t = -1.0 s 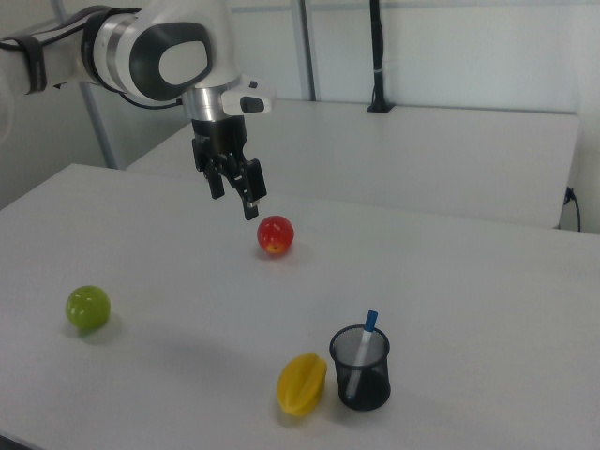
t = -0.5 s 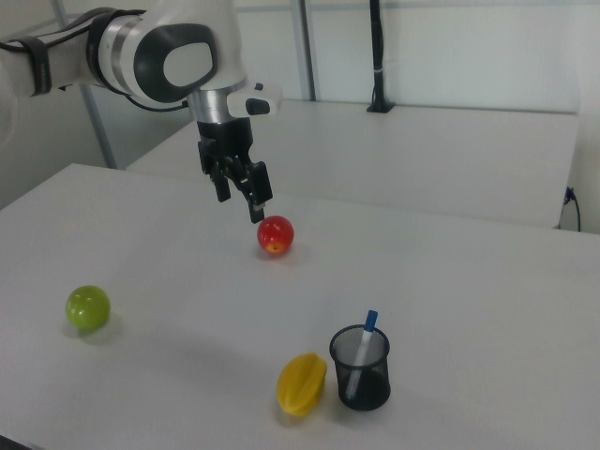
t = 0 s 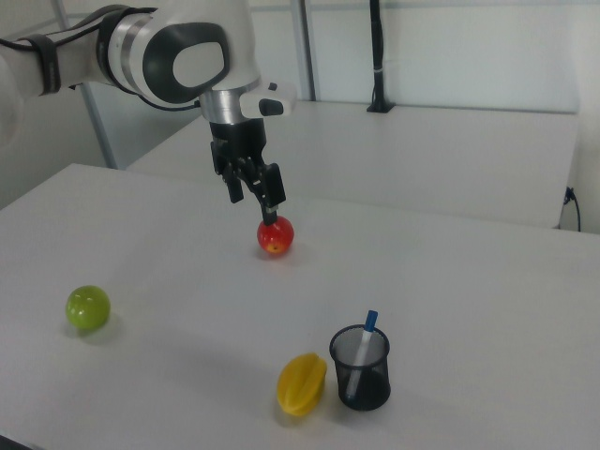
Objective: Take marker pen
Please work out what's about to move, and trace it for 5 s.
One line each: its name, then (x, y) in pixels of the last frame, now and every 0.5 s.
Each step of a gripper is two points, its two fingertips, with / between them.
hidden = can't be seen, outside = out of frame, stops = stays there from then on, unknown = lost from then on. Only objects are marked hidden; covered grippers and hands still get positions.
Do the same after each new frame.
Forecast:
blue and white marker pen: (362, 354) (362, 354) (362, 354) (362, 354) (362, 354) (360, 354) (361, 352) (381, 341) (360, 290) (320, 272) (267, 276)
gripper: (270, 223)/(240, 203) (289, 217)/(258, 196) (334, 248)/(301, 224) (373, 298)/(339, 273) (387, 324)/(352, 301) (382, 327)/(360, 314) (376, 323)/(368, 320) (397, 309)/(389, 306) (392, 261)/(384, 257) (321, 223)/(313, 219) (259, 216)/(252, 213)

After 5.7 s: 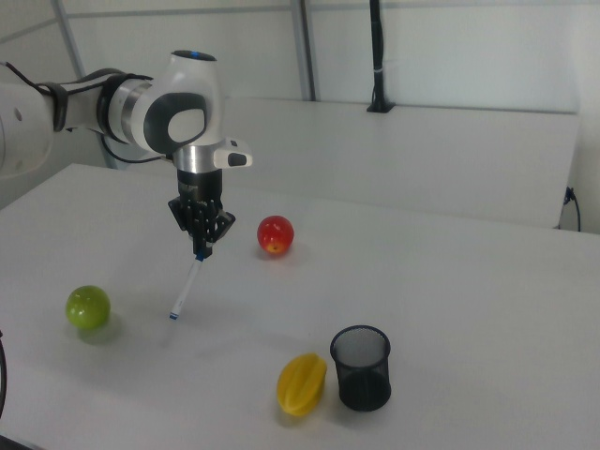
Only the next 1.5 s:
blue and white marker pen: (189, 282) (190, 297) (190, 312) (190, 327)
gripper: (208, 258)/(201, 255) (193, 288)/(187, 286) (206, 297)/(182, 287) (223, 268)/(192, 255)

